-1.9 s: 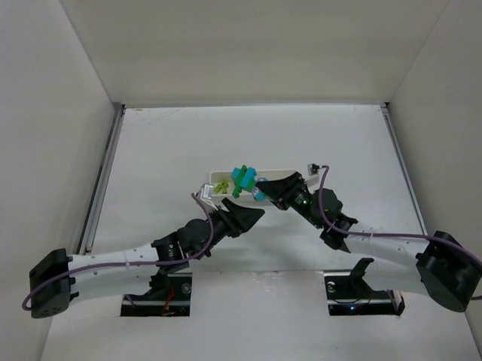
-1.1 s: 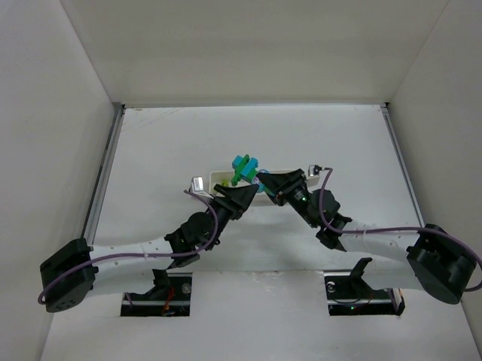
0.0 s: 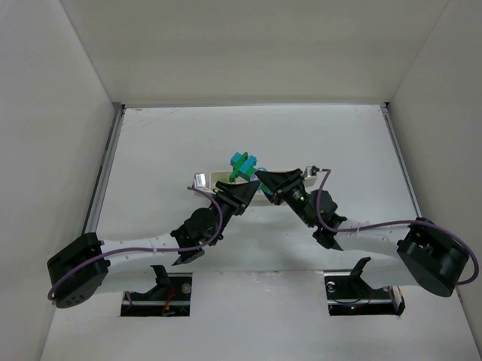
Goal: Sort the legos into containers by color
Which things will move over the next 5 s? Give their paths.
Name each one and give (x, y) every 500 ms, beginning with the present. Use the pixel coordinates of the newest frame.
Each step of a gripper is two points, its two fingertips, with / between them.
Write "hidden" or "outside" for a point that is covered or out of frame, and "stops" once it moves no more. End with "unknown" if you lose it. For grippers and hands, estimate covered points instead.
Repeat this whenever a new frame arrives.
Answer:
small teal brick: (236, 159) (237, 156) (233, 152) (230, 150) (232, 150) (210, 141) (234, 170) (258, 217) (252, 225) stops
long green plate: (239, 167) (239, 163) (234, 160) (232, 158) (233, 158) (213, 149) (235, 178) (255, 223) (251, 231) stops
long teal brick: (248, 165) (249, 163) (244, 159) (241, 157) (242, 157) (222, 147) (242, 180) (260, 229) (258, 232) stops
small green brick: (250, 172) (250, 170) (246, 167) (244, 164) (245, 165) (225, 154) (243, 187) (259, 234) (259, 238) stops
rounded teal printed brick: (258, 178) (258, 176) (254, 172) (252, 170) (252, 171) (234, 160) (250, 195) (262, 244) (264, 247) stops
small green brick: (264, 186) (264, 184) (261, 181) (259, 178) (259, 180) (269, 193) (278, 194) (293, 187) (283, 193) (274, 195) (257, 188)
small teal brick: (269, 191) (268, 190) (265, 187) (264, 184) (264, 186) (274, 198) (283, 198) (298, 191) (288, 196) (278, 197) (263, 190)
robot's left gripper: (254, 185)/(258, 180) (254, 183)/(256, 179) (248, 179)/(250, 175) (246, 178)/(249, 174) (245, 178)/(247, 174) (229, 167)/(230, 163) (249, 210)/(254, 208) (253, 246)/(260, 245) (247, 252)/(263, 249) (239, 227)/(250, 226) (236, 184)/(243, 178)
robot's right gripper: (256, 172)/(255, 177) (257, 172)/(256, 180) (263, 172)/(261, 181) (264, 178)/(264, 182) (266, 180)/(265, 184) (274, 192)/(274, 196) (291, 191)/(294, 195) (297, 186)/(302, 190) (286, 192)/(292, 194) (273, 195)/(279, 196) (255, 183)/(257, 185)

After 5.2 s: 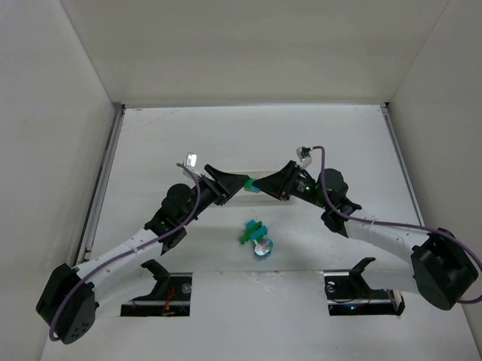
small green brick: (249, 184) (250, 183) (248, 182) (238, 175) (249, 181) (251, 179) (255, 178) hidden (251, 189) stops
small teal brick: (256, 187) (256, 187) (258, 186) (270, 181) (272, 176) hidden (275, 186) stops
robot's left gripper: (242, 182)/(247, 176) (247, 181)/(250, 177) (243, 181)/(246, 178) (236, 175)/(238, 172) (245, 179)/(251, 177) (244, 180)/(251, 178) (251, 178)/(258, 177) (248, 181)/(257, 181) (240, 174)/(253, 173) (224, 207)/(239, 208) (224, 216)/(238, 215)
robot's right gripper: (254, 182)/(255, 184) (253, 178)/(254, 181) (257, 180)/(258, 183) (268, 175)/(269, 178) (274, 168)/(281, 170) (277, 177)/(285, 179) (282, 170)/(294, 173) (275, 185)/(291, 187) (263, 213)/(284, 210) (257, 255)/(279, 244) (255, 250)/(273, 242)

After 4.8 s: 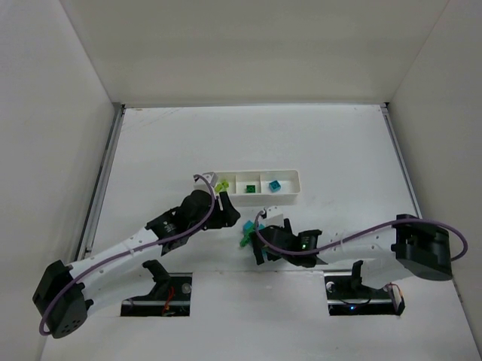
small teal brick: (249, 226) (245, 224) (240, 224) (238, 227) (237, 226) (234, 217) (235, 211) (224, 197) (216, 184) (218, 183) (213, 180)
long green plate: (249, 234) (246, 231) (243, 231) (242, 231) (240, 229) (237, 225) (237, 219) (228, 205) (222, 190) (224, 187) (219, 184)
long teal brick: (257, 233) (254, 230) (251, 229) (249, 229) (249, 228) (245, 223) (245, 218) (235, 202) (231, 186) (232, 184) (227, 181)
small green brick: hidden hidden (254, 236) (254, 235) (253, 233) (249, 230) (248, 226) (240, 209) (236, 193) (238, 191) (234, 187)
rounded teal printed brick: (264, 248) hidden hidden hidden hidden hidden hidden (246, 209) (246, 196) (248, 193) (254, 190)
robot's left gripper: (224, 215)/(239, 214) (218, 218)/(233, 214) (227, 221)/(239, 214) (232, 227)/(244, 221) (234, 232)/(247, 226) (241, 234)/(249, 229) (243, 227)/(247, 223) (237, 211)/(240, 207) (232, 196)/(234, 193) stops
robot's right gripper: (255, 252)/(277, 243) (256, 247)/(271, 240) (253, 243)/(267, 235) (253, 244)/(266, 236) (252, 241)/(265, 233) (247, 238)/(260, 229) (245, 235)/(257, 227) (243, 232)/(261, 220) (246, 198)/(259, 198) (244, 190)/(249, 193) (247, 188)/(248, 190)

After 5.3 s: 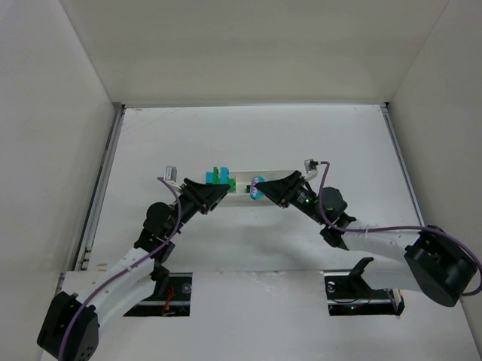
small teal brick: (209, 178) (212, 179) (216, 180) (221, 181) (225, 180) (226, 178) (227, 178) (228, 179) (233, 179) (236, 180) (235, 183)
long green plate: (215, 182) (218, 183) (222, 185) (227, 186) (230, 185) (231, 182) (233, 183) (234, 185) (239, 185) (242, 186) (241, 189)
long teal brick: (224, 178) (226, 180) (231, 181) (235, 182) (239, 182) (240, 179) (241, 179) (242, 181) (247, 180) (250, 181) (248, 184)
small green brick: (231, 185) (233, 187) (237, 189) (241, 191) (244, 190) (246, 187) (247, 187) (248, 188) (252, 188) stops
rounded teal printed brick: (258, 188) (278, 178) (281, 182) (285, 185) hidden hidden hidden hidden hidden hidden hidden
robot's left gripper: (228, 188)/(229, 185) (229, 189)/(230, 186) (234, 194)/(237, 191) (236, 193)/(239, 191) (240, 191)/(242, 189) (242, 188)/(243, 186) (243, 188)/(244, 186) (244, 189)/(245, 186) (241, 189)/(243, 185) (240, 192)/(244, 189) (239, 193)/(244, 189)
robot's right gripper: (256, 184)/(257, 187) (277, 174)/(282, 177) (280, 174)/(288, 176) (276, 166)/(294, 171) (251, 181)/(260, 184) (245, 181)/(252, 184) (244, 182)/(247, 184) (245, 181)/(246, 183) (252, 180)/(253, 182) (253, 183)/(255, 185) (250, 186)/(251, 189)

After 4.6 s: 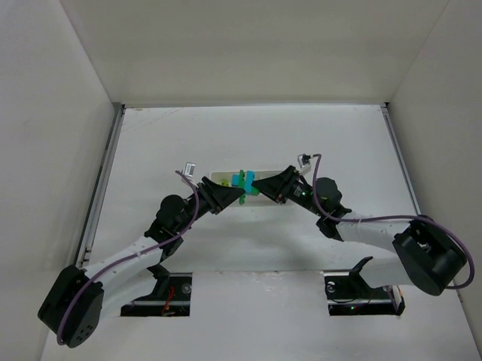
small teal brick: (236, 180) (234, 183) (232, 185) (229, 184) (226, 183) (221, 184) (216, 185) (213, 186) (218, 184) (224, 183) (226, 184)
long green plate: (242, 187) (240, 190) (238, 192) (235, 191) (232, 190) (227, 191) (222, 193) (219, 194) (224, 192) (231, 191) (233, 192)
long teal brick: (249, 182) (248, 185) (246, 186) (243, 186) (240, 186) (234, 187) (229, 188) (226, 189) (231, 187) (238, 187) (241, 188)
robot's left gripper: (240, 192)/(244, 189) (239, 193)/(245, 189) (239, 193)/(245, 189) (241, 189)/(244, 187) (237, 186)/(240, 184) (225, 181)/(227, 179) (220, 188)/(224, 186) (221, 189)/(225, 187) (227, 187)/(230, 185) (235, 185)/(237, 183) (239, 187)/(240, 186)
robot's right gripper: (253, 183)/(254, 186) (250, 186)/(251, 189) (249, 187)/(251, 190) (247, 189)/(248, 192) (251, 188)/(251, 191) (249, 178)/(251, 181) (246, 176)/(253, 177) (243, 177)/(257, 178) (247, 173)/(259, 176) (241, 178)/(245, 181) (242, 177)/(243, 179)

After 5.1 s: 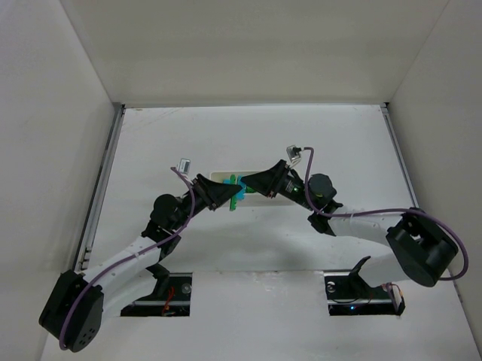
small teal brick: (227, 184) (228, 185) (230, 185) (234, 184) (236, 187) (235, 187) (235, 187) (227, 182) (228, 185) (231, 187) (234, 188)
long teal brick: (241, 188) (241, 188) (244, 187) (248, 186) (249, 189) (249, 190) (249, 190) (256, 188) (273, 182) (277, 184) (277, 186)
robot's right gripper: (242, 177)/(243, 180) (241, 178)/(242, 179) (240, 178)/(240, 180) (247, 175)/(247, 177) (247, 179)/(247, 181) (246, 179)/(246, 182) (246, 179)/(246, 182) (254, 178)/(255, 181) (276, 162)/(280, 165) (283, 172)/(290, 175) (277, 172)/(288, 176)

